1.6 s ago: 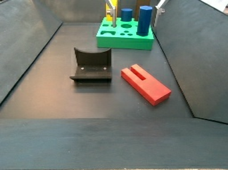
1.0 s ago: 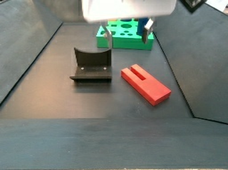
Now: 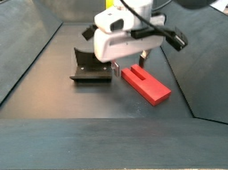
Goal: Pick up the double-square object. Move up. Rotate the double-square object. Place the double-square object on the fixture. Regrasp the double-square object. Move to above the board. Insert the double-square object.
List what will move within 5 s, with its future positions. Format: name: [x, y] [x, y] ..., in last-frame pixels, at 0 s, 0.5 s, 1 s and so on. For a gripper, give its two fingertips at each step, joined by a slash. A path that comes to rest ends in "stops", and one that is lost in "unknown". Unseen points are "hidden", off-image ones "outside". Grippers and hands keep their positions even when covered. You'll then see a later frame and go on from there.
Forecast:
red slotted double-square block: [146, 85] [147, 85] [148, 85] [150, 84] [153, 79] [156, 74] [162, 69] [156, 67] [146, 67] [135, 66] [130, 63]
gripper: [118, 74]/[139, 67] [122, 80]/[142, 72] [129, 78]/[137, 74] [129, 77]/[138, 73] [129, 71]/[138, 67] [134, 66]/[144, 62] [139, 57]/[150, 54] [138, 56]/[151, 55] [138, 55]/[152, 56] [139, 54]/[151, 58] [140, 53]/[150, 59]

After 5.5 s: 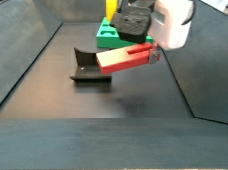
red slotted double-square block: [128, 58] [126, 54] [127, 51] [131, 49] [136, 48] [141, 46] [144, 47] [143, 59] [141, 67] [139, 70] [139, 70]
gripper: [142, 52]/[148, 59] [144, 52]/[146, 59] [146, 52]/[144, 59] [148, 53]/[141, 58] [150, 54]/[140, 57] [151, 55]/[138, 56] [151, 57]/[138, 57] [149, 69]/[137, 70] [147, 78]/[136, 78] [154, 76]/[128, 77] [157, 63]/[129, 64]

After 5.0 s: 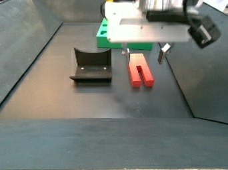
gripper: [157, 63]/[129, 64] [160, 51]/[131, 54] [156, 53]/[134, 61] [152, 51]/[137, 63] [147, 50]/[143, 65] [143, 50]/[148, 65] [138, 50]/[154, 65] [134, 52]/[158, 63] [132, 53]/[160, 61] [130, 56]/[160, 58] [131, 58]/[160, 58]

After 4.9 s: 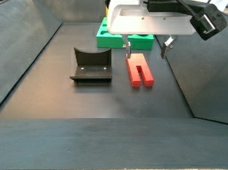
red slotted double-square block: [139, 70] [139, 70] [139, 70] [140, 68] [142, 60] [144, 47] [147, 34] [148, 20] [137, 13] [125, 11] [115, 10]
gripper: [130, 57]/[160, 57] [130, 67]/[158, 67] [129, 76]/[155, 76] [135, 80]/[147, 80] [136, 71]/[148, 71] [137, 59]/[150, 59] [140, 43]/[154, 44] [143, 27]/[158, 27] [130, 21]/[144, 21] [117, 18]/[130, 18] [107, 17]/[120, 18]

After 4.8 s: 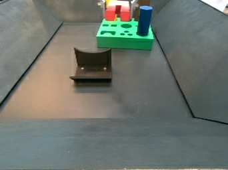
red slotted double-square block: [118, 10] [109, 10] [102, 9] [99, 19] [97, 30] [94, 42] [93, 52] stops
gripper: [111, 17]/[124, 18] [101, 19]/[115, 20] [94, 22]/[109, 22] [87, 22]/[101, 21] [86, 34]/[100, 34] [87, 53]/[100, 53] [87, 69]/[98, 69] [79, 67]/[104, 66] [76, 52]/[103, 52] [71, 32]/[101, 31] outside

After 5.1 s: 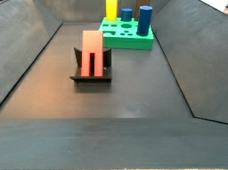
red slotted double-square block: [92, 53] [92, 53] [92, 53] [92, 53] [92, 53] [92, 53] [92, 53] [92, 53] [93, 45] [94, 32] [95, 12]
gripper: outside outside outside outside outside outside [77, 13]/[106, 11] [79, 35]/[105, 34] [87, 40]/[99, 39] [88, 22]/[100, 22] outside

